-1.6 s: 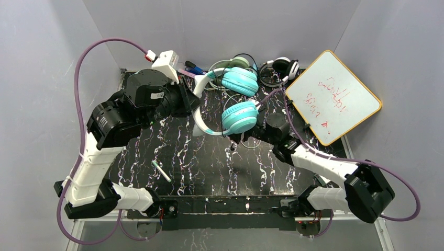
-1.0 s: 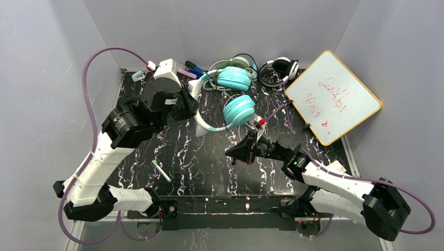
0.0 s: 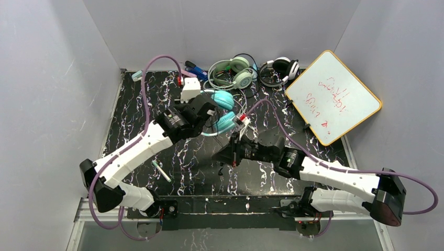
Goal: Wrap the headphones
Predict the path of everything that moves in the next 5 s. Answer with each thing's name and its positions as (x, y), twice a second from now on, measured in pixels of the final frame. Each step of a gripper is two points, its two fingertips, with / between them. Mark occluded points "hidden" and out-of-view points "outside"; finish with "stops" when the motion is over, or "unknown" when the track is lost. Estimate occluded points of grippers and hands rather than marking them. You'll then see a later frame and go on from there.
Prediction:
teal cat-ear headphones: (217, 113) (218, 131) (220, 147) (222, 150) (221, 150) (189, 136) (156, 123) (139, 121) (134, 130) (131, 132) (130, 132)
robot's left gripper: (186, 112)/(187, 111) (194, 128)/(195, 128) (199, 142)/(200, 142) (202, 147)/(203, 147) (198, 148)/(200, 148) (171, 134)/(172, 134) (141, 130)/(142, 129) (120, 144)/(121, 143) (118, 155)/(124, 139) (144, 140)/(157, 124) (169, 145)/(186, 135)
robot's right gripper: (211, 156)/(211, 156) (209, 145)/(211, 144) (210, 134)/(216, 135) (210, 130)/(220, 131) (223, 122)/(236, 121) (228, 129)/(241, 128) (235, 131)/(248, 129) (238, 131)/(251, 129) (237, 132)/(250, 129) (229, 131)/(246, 127) (233, 111)/(251, 110)

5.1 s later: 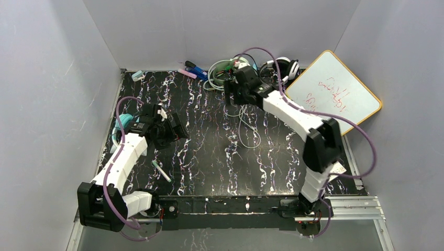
mint green headphones: (231, 73) (231, 73) (228, 80) (223, 93) (214, 118) (212, 133) (214, 132) (215, 132) (216, 136) (207, 133) (199, 126)
light blue highlighter: (254, 71) (254, 71) (253, 73) (252, 78) (249, 86) stops
robot's left gripper: (171, 145)/(188, 136) (175, 146)/(192, 138) (175, 146)/(192, 138) (175, 145)/(191, 138) (174, 145)/(191, 137) (176, 153)/(192, 144) (180, 156)/(198, 148) (186, 146)/(202, 138) (192, 144)/(194, 143) (177, 132)/(179, 132) (164, 131)/(166, 130)
robot's right gripper: (226, 102)/(244, 100) (218, 84)/(232, 83) (211, 85)/(223, 84) (214, 96)/(218, 95) (211, 128)/(212, 127) (208, 137)/(221, 127) (225, 141)/(241, 133) (234, 145)/(250, 138) (235, 151)/(249, 143) (230, 151)/(244, 143) (234, 148)/(249, 141)

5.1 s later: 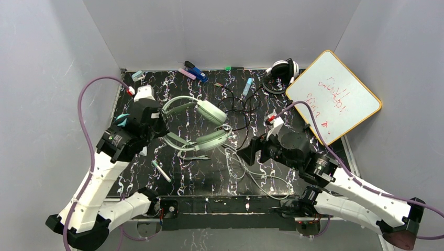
mint green headphones: (196, 124) (215, 104) (212, 98) (210, 94) (212, 93) (221, 93) (225, 91) (223, 92) (201, 94) (173, 101) (181, 124)
robot's left gripper: (163, 125)/(165, 124) (185, 106)/(187, 106) (208, 101)/(208, 100) (212, 96)/(212, 95) (215, 99)/(215, 98) (214, 101)/(215, 100) (217, 101)/(218, 99) (202, 104)/(203, 103) (177, 116)/(178, 114) (140, 114)/(142, 112) (145, 128)/(147, 128)
robot's right gripper: (237, 151)/(251, 143) (233, 157)/(244, 145) (237, 148)/(246, 138) (231, 157)/(237, 145) (224, 171)/(225, 154) (207, 174)/(208, 159) (197, 184)/(198, 169) (208, 155)/(208, 155) (209, 168)/(209, 168) (207, 173)/(207, 173) (207, 154)/(207, 154)

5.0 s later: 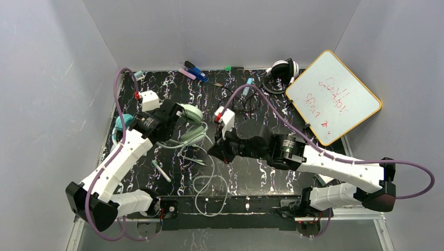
mint green headphones: (182, 126) (195, 136) (206, 139) (223, 137) (216, 117) (208, 97) (200, 84) (196, 104) (200, 117) (205, 132) (209, 135)
robot's left gripper: (148, 129)/(149, 129) (162, 135)/(164, 135) (176, 136)/(178, 136) (203, 134)/(204, 134) (209, 119)/(210, 119) (206, 98)/(207, 97) (165, 92)/(166, 91) (158, 107)/(160, 107) (165, 123)/(167, 122) (175, 134)/(176, 134) (177, 136)/(178, 136)
robot's right gripper: (208, 150)/(208, 150) (228, 118)/(228, 118) (233, 111)/(233, 111) (232, 124)/(233, 123) (224, 126)/(226, 123) (224, 152)/(225, 150) (225, 169)/(225, 166) (214, 160)/(214, 158) (208, 151)/(209, 149) (202, 135)/(203, 133) (210, 120)/(213, 118)

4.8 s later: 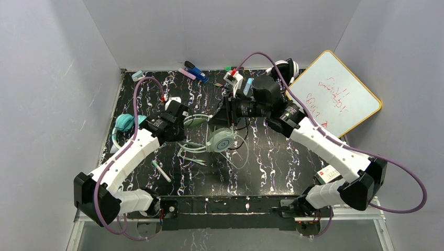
mint green headphones: (208, 135) (210, 137) (211, 142) (209, 148) (206, 152) (207, 143) (207, 133) (208, 126) (209, 113) (212, 112) (215, 112)
robot's left gripper: (177, 136)/(179, 136) (180, 138)/(181, 138) (181, 143)/(183, 143) (180, 144)/(182, 144) (178, 145)/(180, 145) (178, 138)/(180, 138) (178, 132)/(179, 131) (177, 131)/(179, 130) (177, 114)/(179, 113) (180, 109)/(182, 108) (187, 104)/(189, 103)
robot's right gripper: (208, 121)/(210, 119) (210, 122)/(213, 119) (214, 124)/(217, 120) (214, 129)/(215, 125) (220, 123)/(221, 121) (236, 147)/(241, 140) (235, 164)/(244, 155) (245, 158)/(258, 155) (242, 158)/(256, 152) (236, 148)/(249, 137) (234, 146)/(246, 133)

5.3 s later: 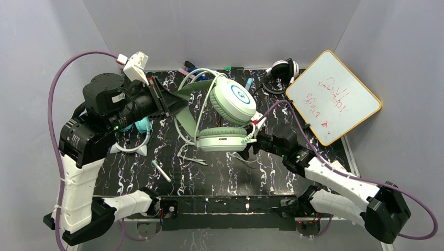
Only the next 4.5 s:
mint green headphones: (216, 112) (216, 112) (215, 113) (215, 114) (215, 114) (216, 113) (215, 113) (212, 107) (205, 90) (200, 84)
robot's left gripper: (187, 102)/(188, 101) (187, 102)/(188, 102) (186, 103)/(187, 103) (186, 105)/(187, 105) (186, 105)/(187, 104) (186, 104)/(188, 104) (186, 104)/(188, 104) (184, 103)/(186, 103) (173, 93)/(174, 92) (161, 82)/(163, 81)
robot's right gripper: (232, 146)/(243, 131) (238, 140)/(251, 124) (244, 138)/(259, 125) (246, 137)/(262, 125) (237, 142)/(251, 129) (241, 137)/(255, 123) (241, 144)/(254, 132) (240, 142)/(240, 142) (234, 160)/(234, 160) (226, 182)/(226, 182)

